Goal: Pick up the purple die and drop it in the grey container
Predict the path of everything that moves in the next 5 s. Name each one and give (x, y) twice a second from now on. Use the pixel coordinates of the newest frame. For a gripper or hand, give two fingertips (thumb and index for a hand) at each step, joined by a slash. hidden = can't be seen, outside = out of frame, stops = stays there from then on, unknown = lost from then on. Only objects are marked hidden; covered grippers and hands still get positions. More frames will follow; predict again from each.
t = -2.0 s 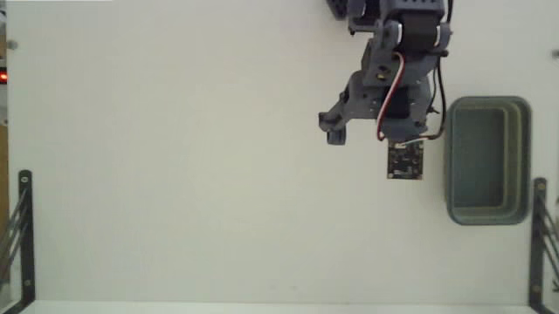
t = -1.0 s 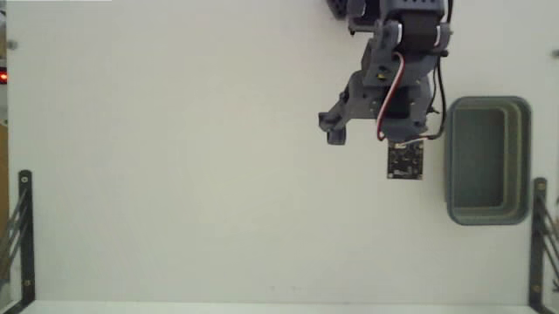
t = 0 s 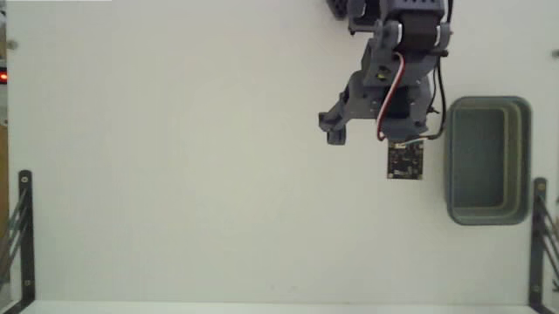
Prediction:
purple die: hidden hidden hidden hidden (324, 205) (331, 215) (337, 221) stops
hand: outside outside outside outside (332, 192)/(324, 225) (339, 202)/(332, 234) (343, 204)/(335, 246) (282, 138)/(258, 181) (194, 51)/(150, 70) outside outside

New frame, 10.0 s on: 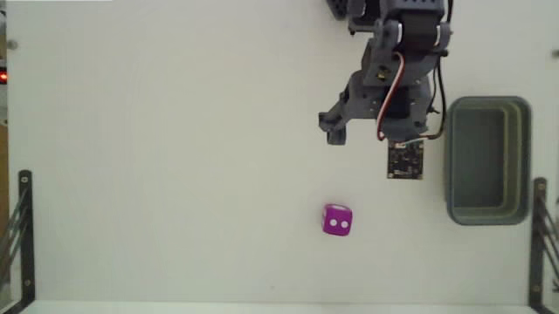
gripper: (379, 126)/(377, 55) (379, 126)/(377, 55) (379, 126)/(377, 55) (379, 126)/(377, 55) (378, 126)/(377, 55) (371, 126)/(374, 55) (371, 126)/(374, 55) (370, 126)/(374, 56) (366, 144)/(370, 72) (364, 161)/(368, 89) (361, 175)/(365, 103)

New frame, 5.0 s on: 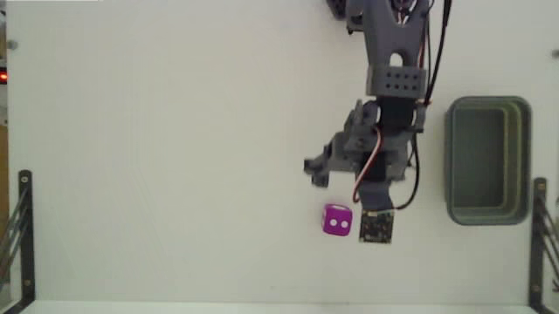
gripper: (361, 175)/(365, 103) (359, 189)/(364, 117) (357, 203)/(362, 131) (355, 213)/(360, 141) (354, 225)/(358, 153) stops

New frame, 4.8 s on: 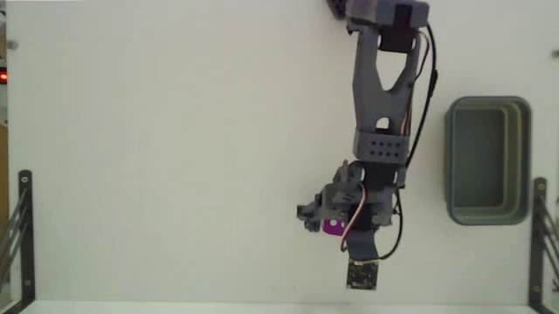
gripper: (352, 225)/(356, 156) (351, 223)/(355, 154) (351, 223)/(355, 154) (351, 225)/(355, 156) (351, 225)/(355, 156) (351, 225)/(355, 157) (350, 225)/(354, 160) (350, 225)/(354, 163) (350, 225)/(353, 166) (350, 225)/(353, 169) (350, 225)/(353, 172)

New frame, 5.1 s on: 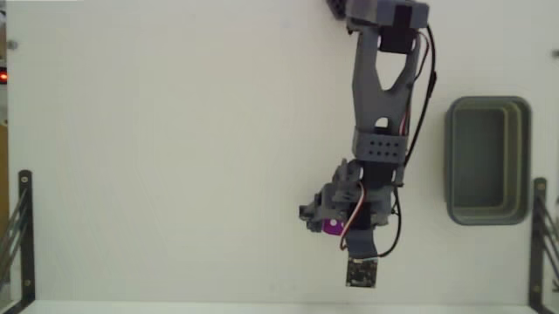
gripper: (350, 225)/(353, 173) (349, 226)/(352, 176) (349, 226)/(352, 179) (349, 226)/(352, 183) (349, 226)/(351, 186) (348, 227)/(351, 190) (348, 227)/(350, 194) (348, 227)/(350, 197) stops

